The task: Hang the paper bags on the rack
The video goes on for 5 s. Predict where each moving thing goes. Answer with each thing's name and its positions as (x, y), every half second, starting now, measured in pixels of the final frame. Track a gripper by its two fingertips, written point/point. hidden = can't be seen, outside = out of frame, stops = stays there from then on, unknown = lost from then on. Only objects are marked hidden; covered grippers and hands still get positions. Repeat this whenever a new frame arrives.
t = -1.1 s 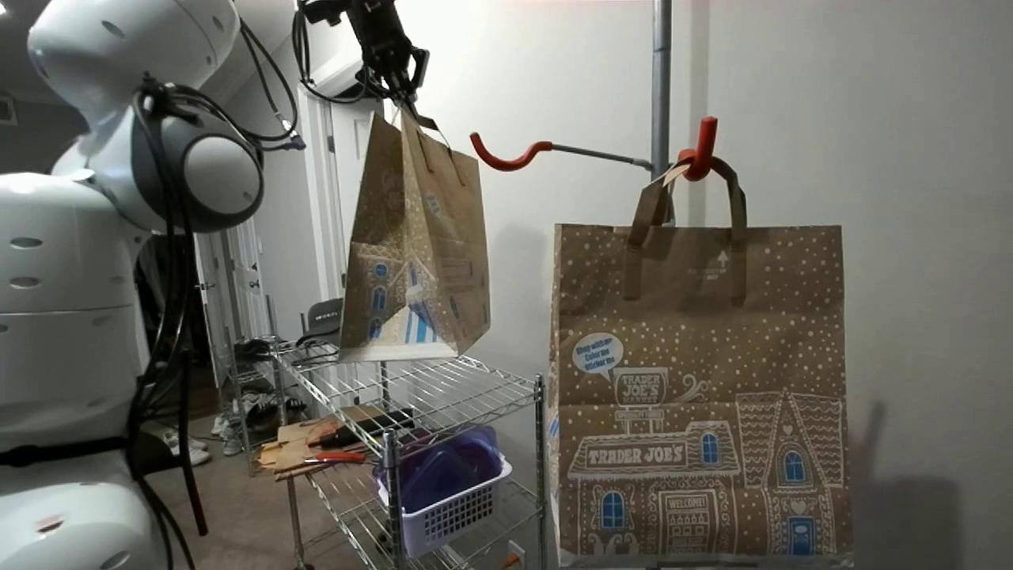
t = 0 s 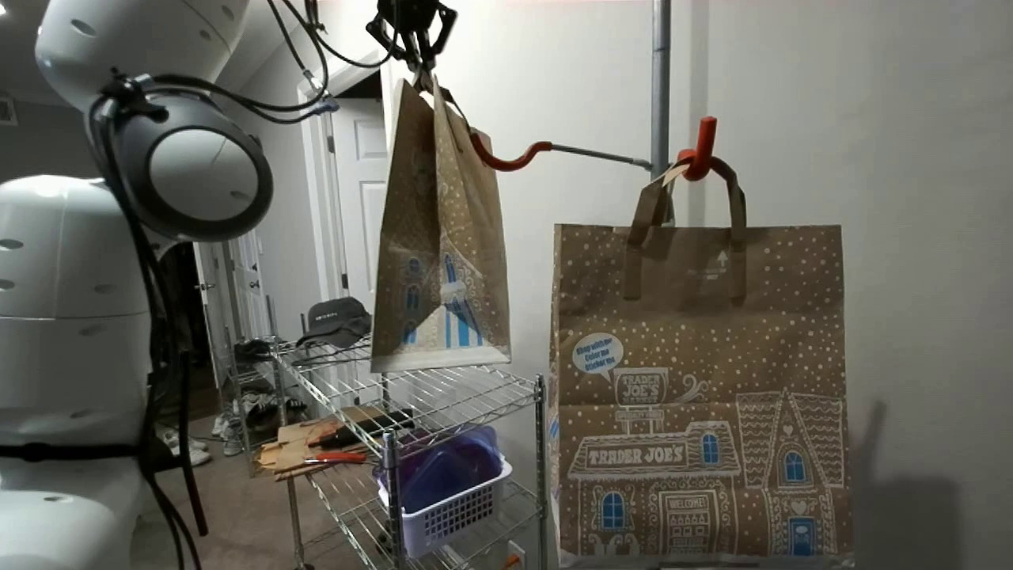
brown printed paper bag: (442, 239) (440, 246) (441, 268) (461, 285) (455, 289) (448, 293) (450, 294) (476, 315) (503, 336) stops
gripper: (432, 90)/(428, 91) (460, 82)/(456, 83) (493, 103)/(489, 102) (499, 128)/(496, 127) (483, 133)/(479, 132) (475, 125)/(471, 124) (483, 118)/(479, 118) (498, 119)/(494, 118) (499, 125)/(474, 123) (478, 105)/(429, 105) (430, 57)/(387, 77)

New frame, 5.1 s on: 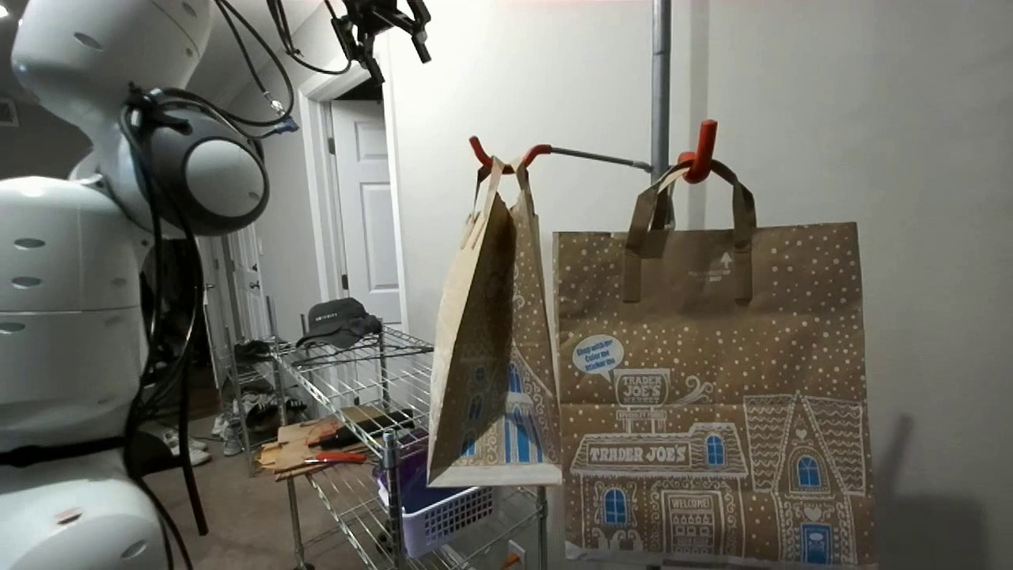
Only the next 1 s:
gripper: (427, 61)/(386, 81) (420, 101)/(391, 121) (421, 113)/(399, 138)

